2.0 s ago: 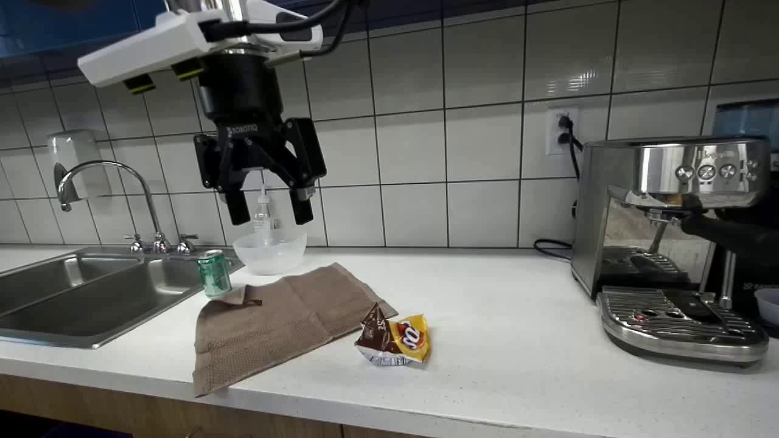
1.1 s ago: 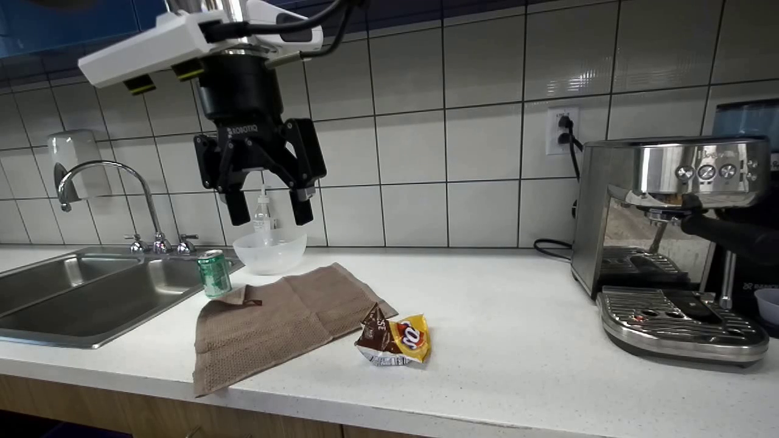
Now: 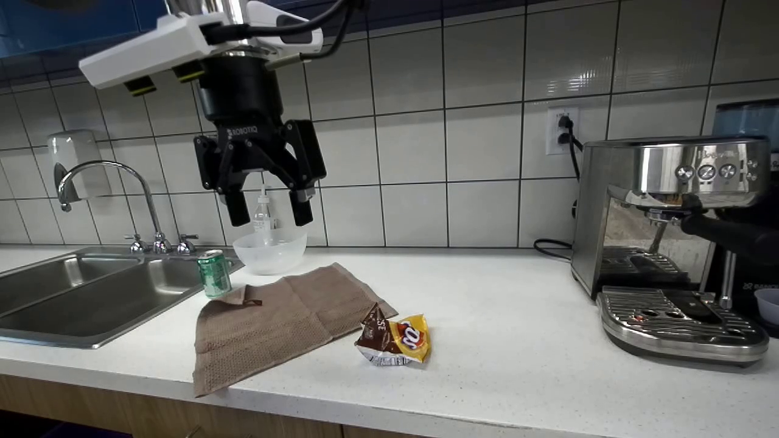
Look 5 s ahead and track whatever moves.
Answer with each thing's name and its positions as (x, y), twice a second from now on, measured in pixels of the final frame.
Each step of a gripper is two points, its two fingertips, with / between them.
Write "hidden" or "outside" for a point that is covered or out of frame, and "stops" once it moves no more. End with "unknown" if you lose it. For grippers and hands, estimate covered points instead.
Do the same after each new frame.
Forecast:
gripper: (301, 224)/(243, 225) (291, 237)/(238, 232) (265, 258)/(216, 250) (243, 279)/(193, 272) (240, 287)/(190, 280) (240, 287)/(191, 280) (237, 300)/(194, 289) (224, 317)/(195, 296) (225, 314)/(209, 288) (220, 314)/(215, 285) (225, 314)/(227, 285)

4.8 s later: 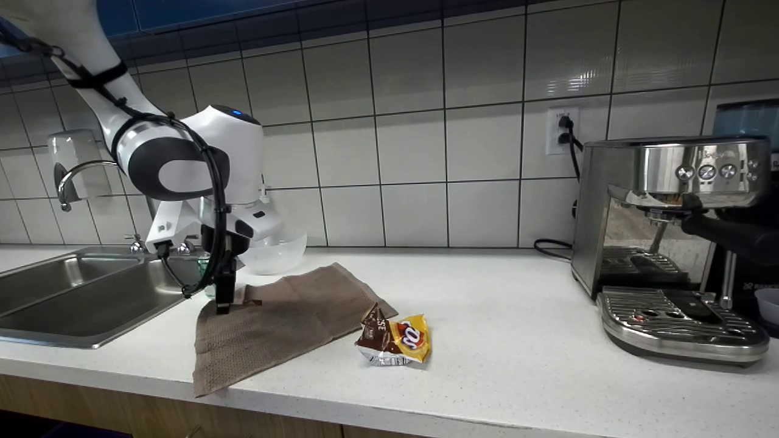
gripper: (222, 313)/(222, 284) (227, 315)/(232, 287) (226, 309)/(234, 282) (225, 306)/(234, 279) (221, 309)/(230, 282) (222, 311)/(231, 285) (224, 308)/(232, 282) (226, 311)/(234, 285) (228, 308)/(234, 291) (232, 301)/(233, 299) (236, 298)/(236, 297)

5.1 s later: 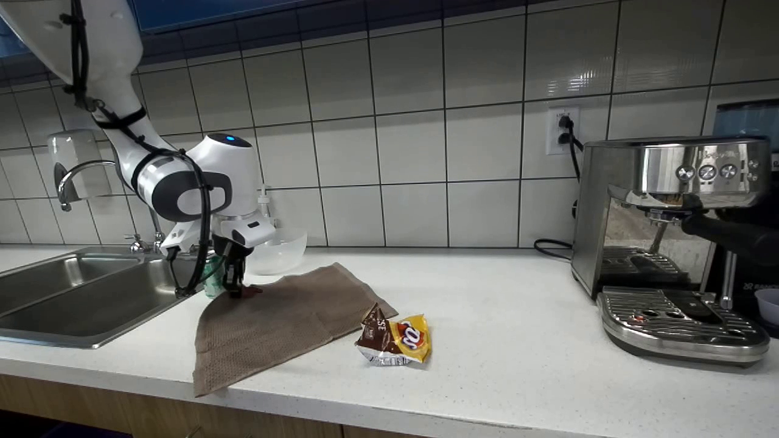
brown towel: (285, 320) (285, 319) (285, 318) (286, 317) (287, 316) (289, 317) (292, 318) (295, 319) (298, 320) stops
gripper: (237, 297)/(237, 296) (247, 286)/(247, 284) (255, 277)/(255, 276) (263, 274)/(263, 273) (276, 265)/(276, 264) (284, 262)/(285, 261) (296, 264)/(296, 262) (308, 265)/(308, 263) (320, 265)/(320, 263) (328, 268)/(328, 266) (336, 270)/(336, 268)

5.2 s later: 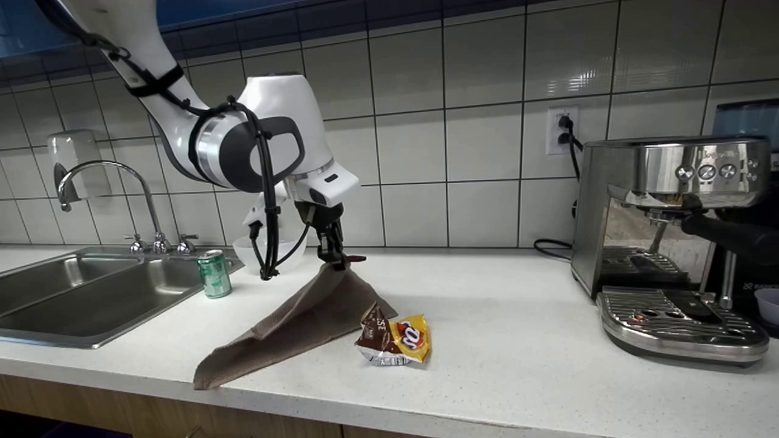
gripper: (341, 270)/(341, 268) (350, 274)/(350, 273) (354, 293)/(354, 292) (362, 302)/(363, 300) (368, 308)/(368, 307) (362, 311)/(363, 306) (364, 311)/(366, 289) (369, 290)/(368, 263) (368, 274)/(365, 248) (347, 275)/(345, 251) (327, 282)/(323, 258)

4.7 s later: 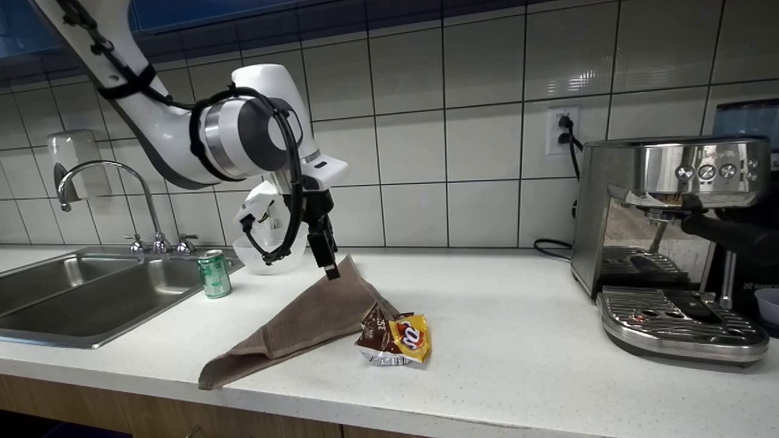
gripper: (335, 278)/(333, 254) (318, 283)/(312, 261) (294, 290)/(281, 270) (292, 293)/(276, 275) (292, 292)/(275, 274) (299, 272)/(281, 255) (316, 258)/(294, 244) (333, 250)/(308, 239) (344, 253)/(319, 243) (357, 256)/(332, 247) (358, 257)/(334, 248)

